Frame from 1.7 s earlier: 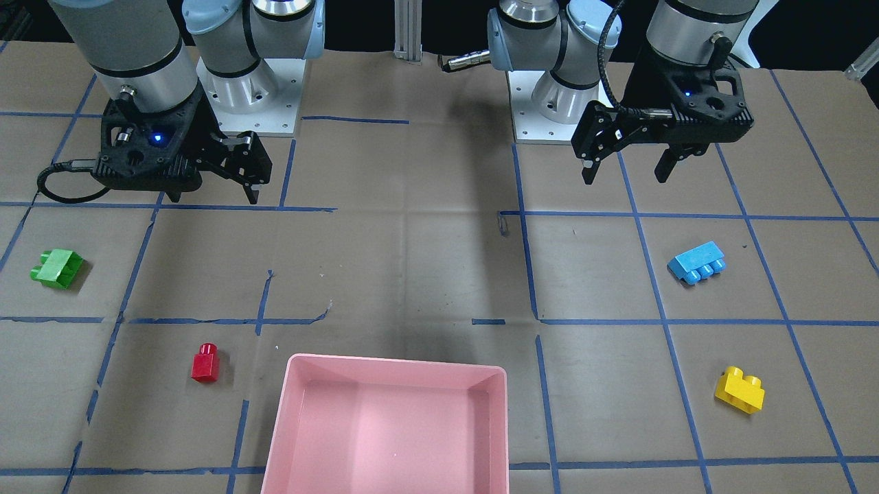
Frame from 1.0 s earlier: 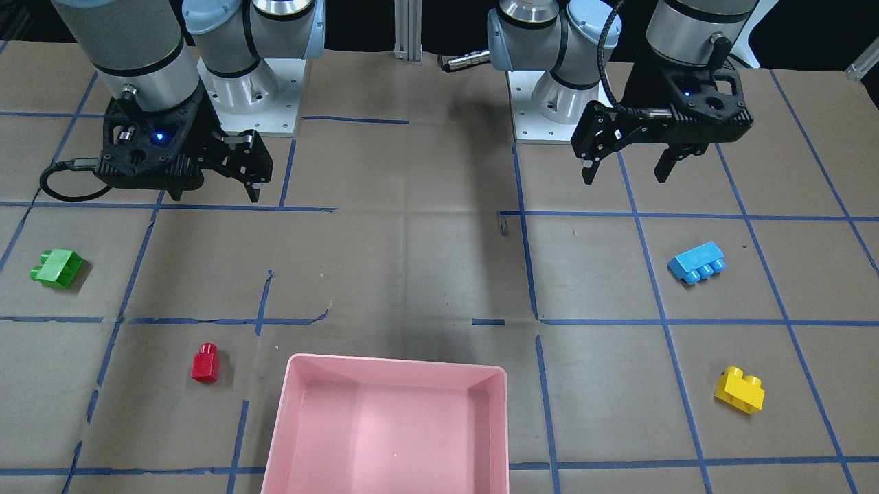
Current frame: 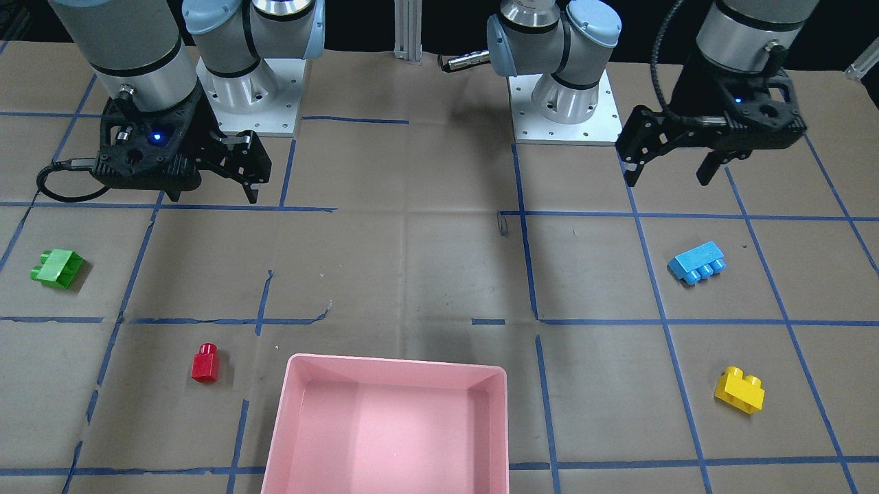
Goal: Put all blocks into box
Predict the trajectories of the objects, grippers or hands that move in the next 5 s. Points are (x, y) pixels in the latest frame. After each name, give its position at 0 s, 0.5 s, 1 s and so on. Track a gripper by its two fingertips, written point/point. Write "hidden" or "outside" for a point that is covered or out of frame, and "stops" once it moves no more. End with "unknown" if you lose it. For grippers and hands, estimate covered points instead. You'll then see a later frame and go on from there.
blue block: (696, 263) (696, 263) (696, 263) (696, 263) (696, 263) (696, 263) (696, 263) (696, 263) (696, 263) (699, 264) (718, 265)
robot's left gripper: (695, 183)/(629, 184) (792, 178)/(725, 170) (823, 172)/(759, 148) (787, 179)/(740, 141) (766, 218)/(727, 177) (749, 260)/(713, 222) (728, 280)/(695, 244) (711, 280)/(682, 244) (705, 280)/(679, 244) (702, 281)/(678, 246) (699, 280)/(682, 255)
robot's right gripper: (254, 200)/(183, 198) (253, 202)/(183, 200) (215, 212)/(143, 214) (131, 244)/(56, 250) (33, 256)/outside (33, 271)/outside (64, 279)/(14, 270) (62, 274)/(16, 264) (74, 273)/(28, 264) (76, 271)/(36, 263) (66, 268)/(35, 262)

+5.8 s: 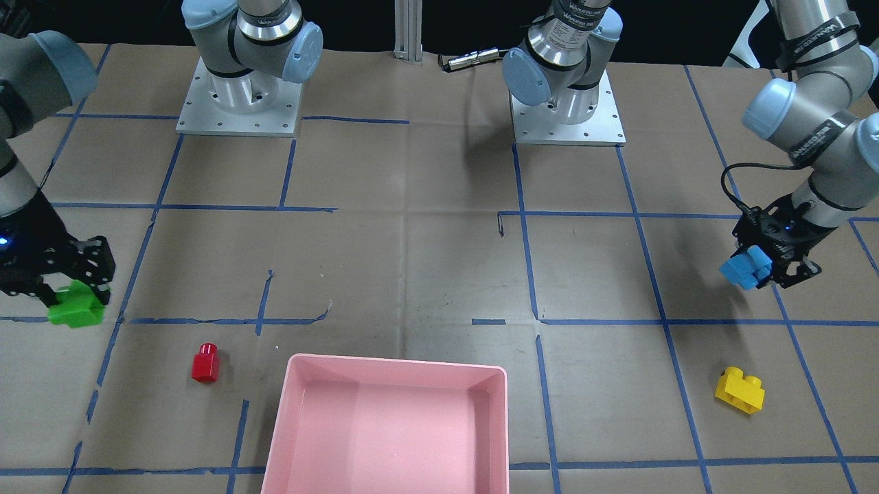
green block: (77, 305) (265, 400) (398, 466) (403, 458) (408, 451) stops
blue block: (749, 266) (778, 269) (774, 282) (690, 324) (605, 365) (513, 404) (437, 436) (453, 447) (461, 453) stops
red block: (206, 364) (206, 364) (206, 364) (206, 364) (206, 364) (206, 364) (206, 364) (206, 364) (206, 364) (204, 365) (184, 374)
robot's left gripper: (760, 284)/(737, 259) (822, 276)/(789, 249) (800, 289)/(762, 270) (748, 324)/(709, 318) (650, 374)/(609, 377) (509, 407)/(464, 412) (456, 440)/(415, 445) (472, 439)/(408, 447) (549, 400)/(475, 411) (713, 391)/(641, 399) (854, 378)/(794, 396)
robot's right gripper: (115, 305)/(71, 312) (309, 385)/(270, 412) (418, 448)/(385, 482) (407, 424)/(357, 468) (326, 384)/(263, 423) (199, 368)/(126, 388) (191, 376)/(129, 384) (217, 365)/(164, 366) (233, 357)/(187, 356) (224, 356)/(201, 355) (209, 363)/(188, 363)

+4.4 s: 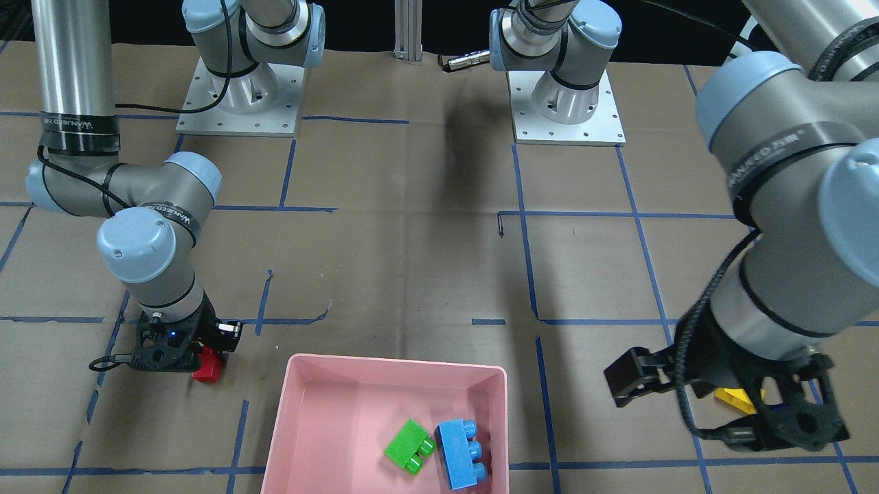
red block: (206, 364) (187, 373) (226, 392) (299, 417) (372, 442) (341, 461) (308, 475) stops
yellow block: (740, 390) (740, 390) (740, 390) (740, 390) (740, 390) (740, 390) (740, 390) (744, 389) (765, 387) (784, 375) (785, 363)
robot's left gripper: (691, 390)/(618, 398) (838, 382)/(776, 397) outside/(862, 392) (847, 347)/(840, 400) (784, 354)/(780, 403) (750, 358)/(744, 403) (746, 361)/(741, 405) (738, 372)/(735, 402) (756, 373)/(753, 403) (821, 351)/(812, 382) (795, 347)/(768, 369)
robot's right gripper: (228, 355)/(197, 354) (213, 362)/(193, 361) (207, 377)/(181, 380) (351, 419)/(326, 429) (386, 432)/(361, 443) (393, 405)/(331, 433) (313, 339)/(244, 359) (271, 220)/(198, 232) (282, 159)/(216, 168) stops

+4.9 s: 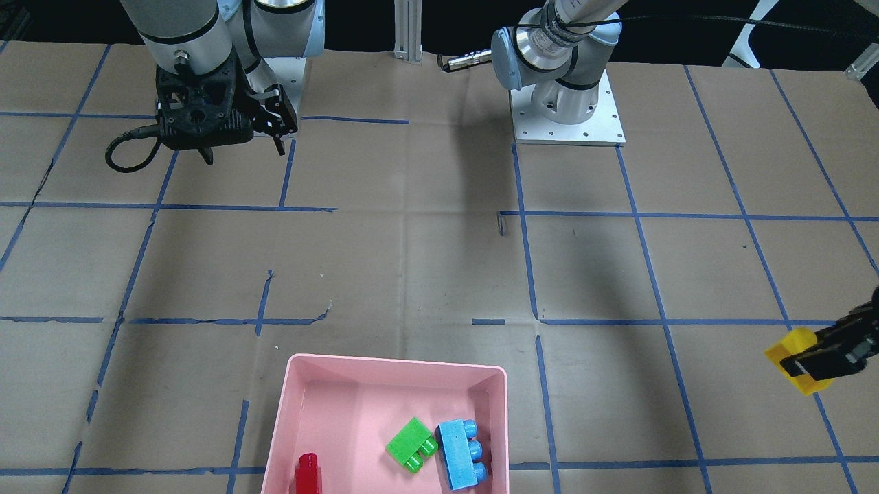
yellow block: (801, 361) (657, 379) (543, 401) (497, 434) (450, 467) (415, 493) stops
robot's left gripper: (807, 346)/(781, 369) (670, 360)/(630, 372) (545, 385)/(502, 394) (483, 423)/(443, 431) (482, 431)/(422, 445) (561, 381)/(493, 402) (633, 299)/(561, 300) (638, 238)/(568, 226) (644, 211)/(576, 201) stops
robot's right gripper: (281, 153)/(216, 161) (283, 154)/(218, 162) (282, 154)/(218, 161) (279, 153)/(214, 161) (278, 154)/(213, 161) (278, 155)/(212, 162) (272, 154)/(206, 160) (262, 151)/(196, 156) stops

